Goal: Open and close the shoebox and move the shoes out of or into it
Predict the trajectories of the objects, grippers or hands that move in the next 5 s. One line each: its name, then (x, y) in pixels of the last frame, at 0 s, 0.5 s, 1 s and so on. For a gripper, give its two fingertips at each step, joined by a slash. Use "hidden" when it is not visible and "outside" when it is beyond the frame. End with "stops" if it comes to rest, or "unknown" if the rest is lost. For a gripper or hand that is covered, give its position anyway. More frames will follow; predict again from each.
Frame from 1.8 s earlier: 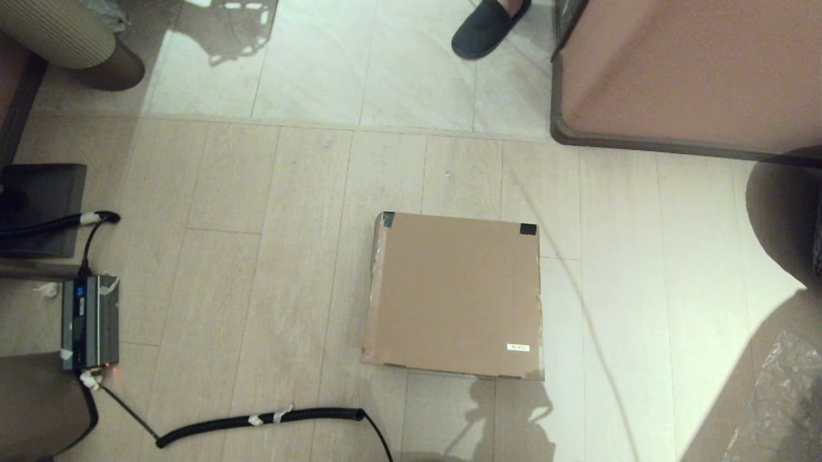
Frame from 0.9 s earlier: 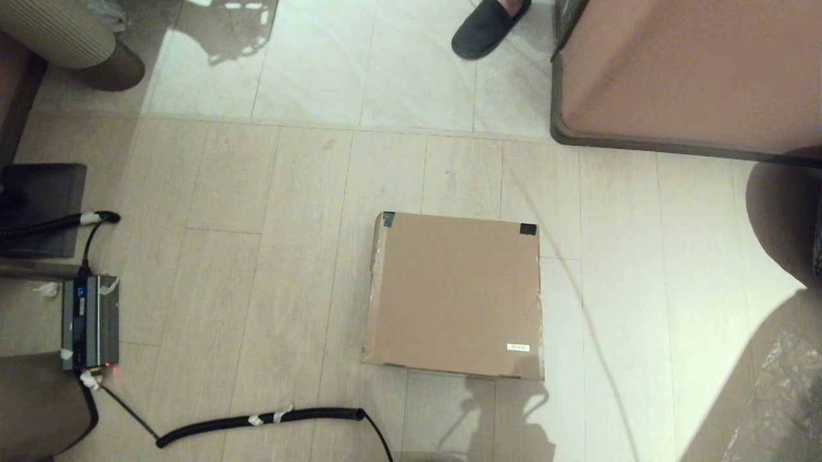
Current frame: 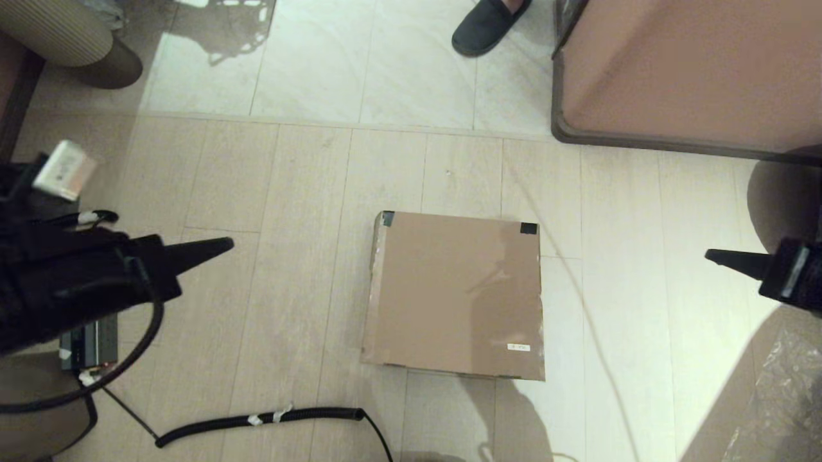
robot's left gripper: (224, 250)/(226, 249) (303, 289)/(304, 289) (336, 304)/(337, 304) (353, 310)/(354, 310) (356, 309)/(358, 309) (359, 311)/(361, 311) (363, 311)/(365, 311) (368, 310)/(370, 310) (367, 307)/(368, 306) (371, 295)/(373, 295) (370, 281)/(371, 281)
robot's right gripper: (706, 250)/(708, 251) (624, 268)/(625, 269) (586, 302)/(587, 302) (562, 323)/(563, 324) (550, 331)/(551, 331) (539, 343)/(540, 343) (537, 347)/(538, 347) (540, 340)/(541, 340) (539, 338)/(540, 338) (545, 328)/(546, 329) (550, 310)/(551, 311)

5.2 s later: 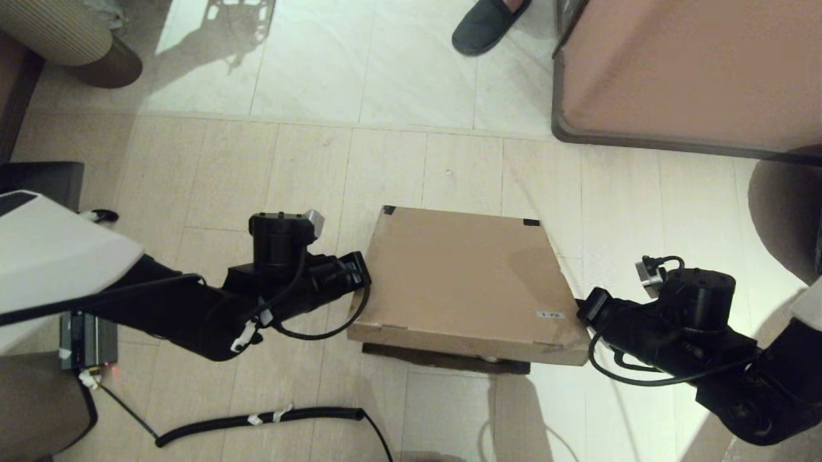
brown cardboard shoebox: (464, 291) (466, 288) (469, 287) (459, 285) (450, 285) stops
robot's left gripper: (370, 274)/(371, 274) (369, 253)/(371, 253) (370, 234)/(371, 233) (374, 226)/(375, 225) (373, 226)/(375, 225) (374, 222)/(376, 221) (353, 239)/(354, 238) (354, 261)/(355, 260) (349, 271)/(350, 270) (357, 271)/(359, 271) (358, 274)/(360, 273)
robot's right gripper: (555, 298)/(555, 299) (565, 279)/(565, 280) (570, 286)/(570, 288) (568, 291)/(568, 293) (574, 296)/(575, 298) (574, 293)/(574, 295) (574, 305)/(574, 307) (570, 321)/(571, 322) (570, 324)/(571, 325) (562, 327)/(563, 328) (537, 346)/(538, 347)

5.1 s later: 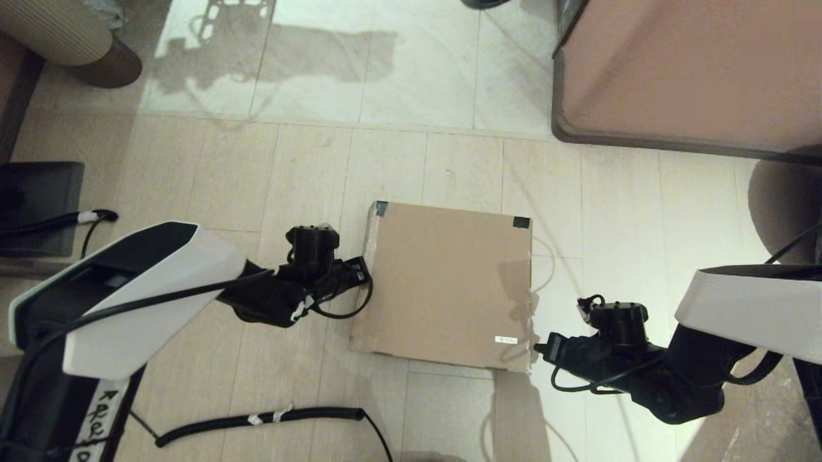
robot's left gripper: (358, 273)/(360, 273) (364, 269)/(365, 269) (367, 271)/(368, 271) (371, 271)/(372, 271) (374, 269)/(375, 269) (373, 263)/(374, 262) (373, 255)/(375, 255) (373, 250)/(374, 250) (372, 247)/(373, 246) (370, 245)/(372, 244) (361, 235)/(363, 235)
robot's right gripper: (535, 348)/(536, 348) (527, 354)/(528, 355) (526, 360)/(527, 360) (526, 363)/(528, 364) (525, 357)/(527, 358) (525, 346)/(526, 347) (524, 344)/(525, 345) (532, 338)/(532, 340) (544, 353)/(545, 355) stops

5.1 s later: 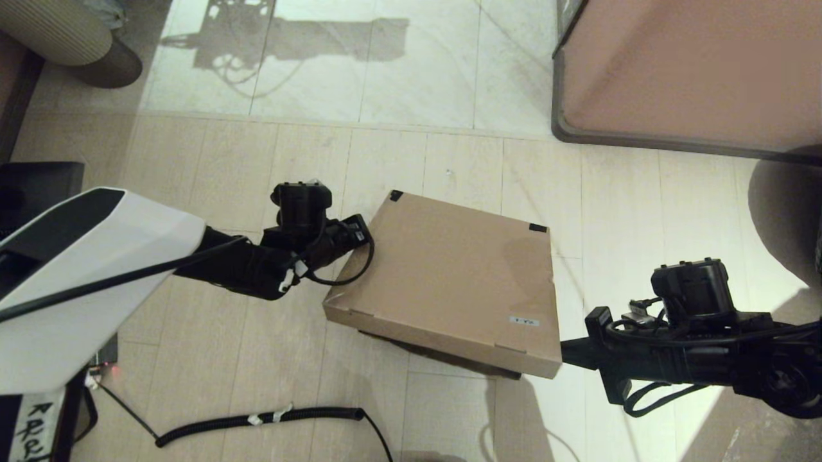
brown cardboard shoebox: (450, 285) (448, 285) (449, 286) (451, 284) (452, 279) (463, 257) (471, 221) (460, 220) (453, 234) (463, 235) (473, 237)
white sneaker: hidden hidden hidden (435, 281) (433, 278) (433, 278) (433, 278) (433, 278) (433, 278) (442, 281) (452, 284)
white sneaker: hidden hidden (480, 299) (479, 296) (478, 294) (478, 294) (478, 294) (478, 294) (478, 294) (488, 294) (499, 295)
robot's left gripper: (360, 234)/(361, 234) (345, 223)/(346, 223) (312, 191)/(313, 190) (297, 203)/(299, 202) (300, 225)/(301, 224) (324, 248)/(325, 248) (340, 248)/(342, 248) (348, 248)/(349, 247) (353, 262)/(355, 261) (370, 284)/(371, 283) (388, 287)/(389, 286)
robot's right gripper: (542, 348)/(543, 350) (541, 350)/(541, 352) (540, 350)/(541, 352) (537, 331)/(538, 333) (544, 305)/(545, 307) (568, 256)/(568, 258) (568, 205)/(568, 207) (568, 225)/(569, 226) (568, 260)/(569, 260) (571, 267)/(572, 268) (566, 284)/(567, 284)

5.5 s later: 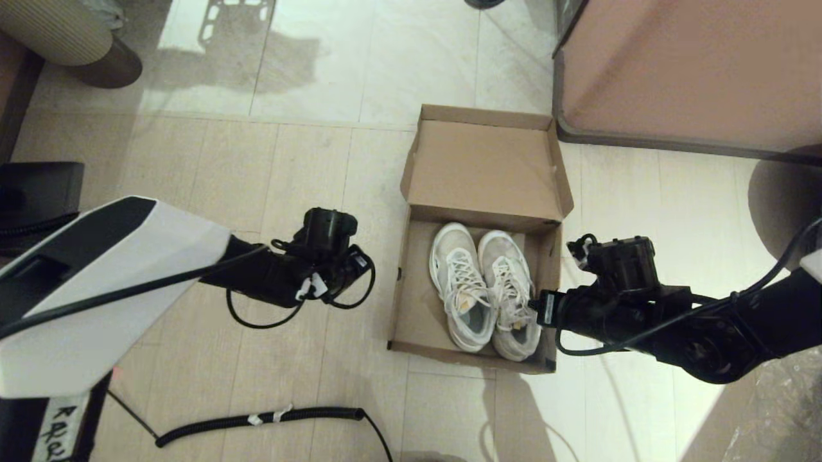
white sneaker: (461, 286) (461, 286) (461, 286) (461, 286) (463, 288) (470, 287) (479, 276) (545, 228) (652, 209) (712, 228) (709, 236)
white sneaker: (509, 295) (509, 295) (509, 295) (509, 295) (512, 297) (523, 295) (543, 283) (621, 246) (732, 234) (783, 255) (771, 261)
robot's left gripper: (353, 275)/(354, 274) (333, 256)/(334, 254) (315, 236)/(316, 234) (300, 231)/(301, 230) (288, 229)/(289, 227) (284, 225)/(285, 224) (279, 226)/(280, 225) (273, 227)/(275, 225) (269, 230)/(270, 228) (268, 232)/(269, 230) (270, 240)/(271, 238)
robot's right gripper: (527, 302)/(542, 305) (501, 320)/(538, 319) (479, 319)/(522, 318) (468, 321)/(512, 320) (484, 316)/(497, 316) (496, 316)/(506, 315) (508, 307)/(518, 306) (580, 255)/(592, 256) (709, 227)/(724, 231) (762, 263)/(777, 269) (745, 267)/(756, 272)

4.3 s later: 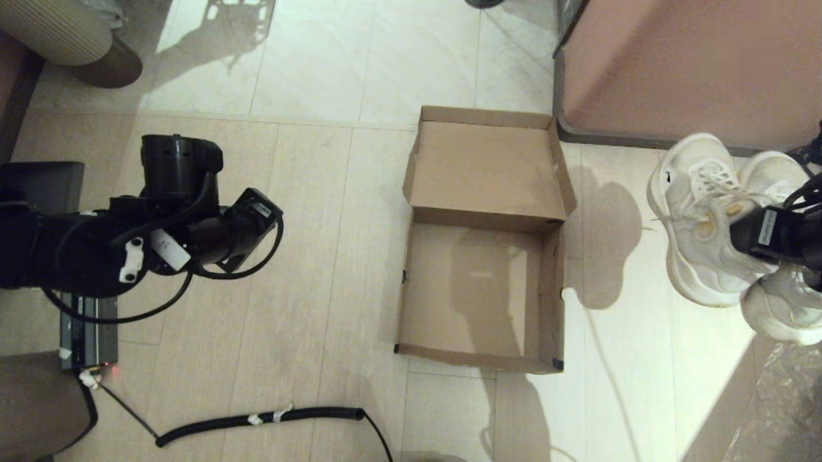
white sneaker: (706, 221) (718, 236) (695, 233) (677, 228) stops
white sneaker: (783, 246) (783, 266) (755, 252) (731, 244) (721, 246) stops
robot's left gripper: (268, 230)/(269, 229) (269, 234)/(271, 232) (272, 243)/(273, 242) (272, 256)/(274, 254) (270, 257)/(272, 255) (272, 256)/(273, 255) (271, 256)/(272, 254) (270, 254)/(271, 252) (260, 255)/(262, 254) stops
robot's right gripper: (751, 250)/(767, 255) (755, 268)/(767, 274) (732, 264)/(742, 267) (712, 257)/(721, 259) (701, 260)/(709, 262) (701, 258)/(710, 259) (693, 254)/(721, 260) (699, 247)/(744, 257) (697, 250)/(752, 261) (616, 257)/(656, 264) (604, 281)/(606, 282)

